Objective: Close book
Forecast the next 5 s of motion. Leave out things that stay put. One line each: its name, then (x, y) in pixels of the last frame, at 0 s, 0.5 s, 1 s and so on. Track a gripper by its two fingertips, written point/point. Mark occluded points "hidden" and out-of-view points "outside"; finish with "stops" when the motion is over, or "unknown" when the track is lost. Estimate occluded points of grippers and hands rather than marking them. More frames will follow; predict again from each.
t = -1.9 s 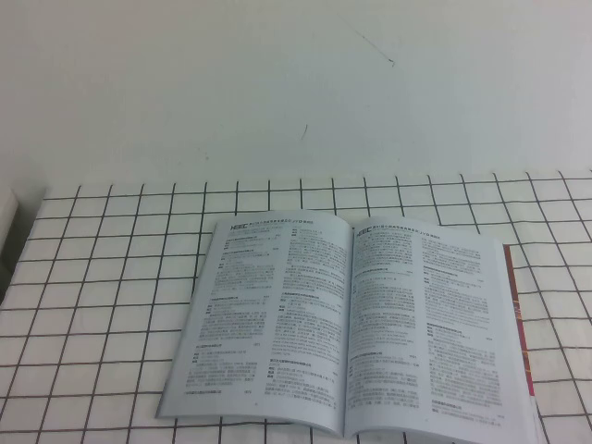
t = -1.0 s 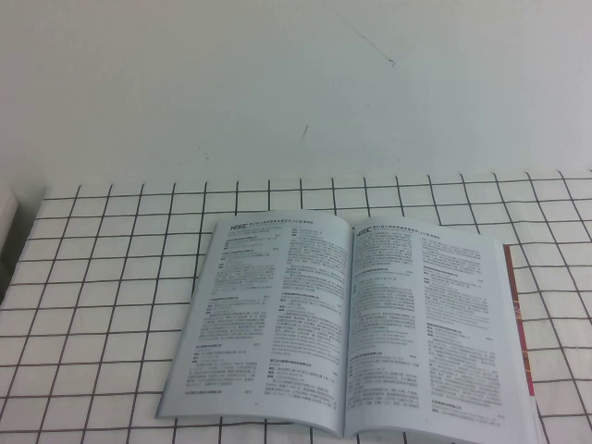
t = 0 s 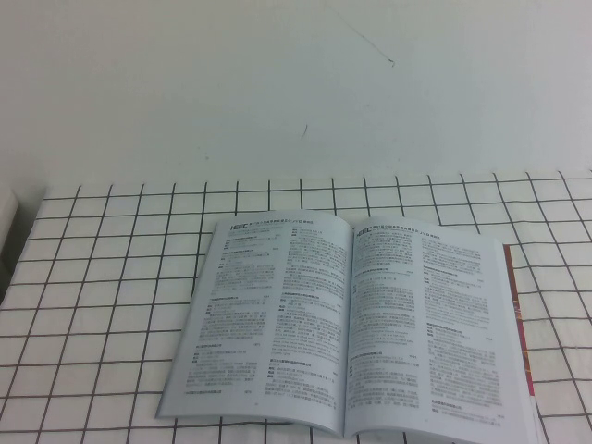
paperback show catalogue book: (350, 325) (350, 325) (350, 325) (350, 325) (350, 325) (350, 325) (350, 325) (353, 324) (392, 322) (426, 320) (437, 328)
left gripper: outside outside outside (100, 324)/(106, 368) (138, 287)/(141, 314) (180, 274)/(180, 288) (208, 292)/(206, 305) (220, 311)/(218, 322) (291, 296)/(290, 309) (387, 256)/(386, 272) (404, 211)/(399, 231)
right gripper: outside outside outside outside (440, 246)/(445, 261) (425, 272)/(429, 286) (398, 316)/(403, 328) (393, 325)/(398, 337) (394, 324)/(399, 337) (454, 309)/(464, 322) outside

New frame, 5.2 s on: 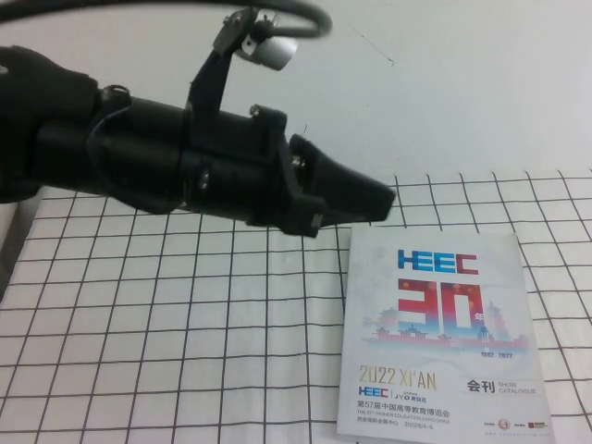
left gripper: (394, 192)/(387, 214) (144, 182)/(135, 261) (78, 287)/(75, 366) (62, 374)/(73, 383) (71, 412)/(81, 422) outside outside outside outside outside outside

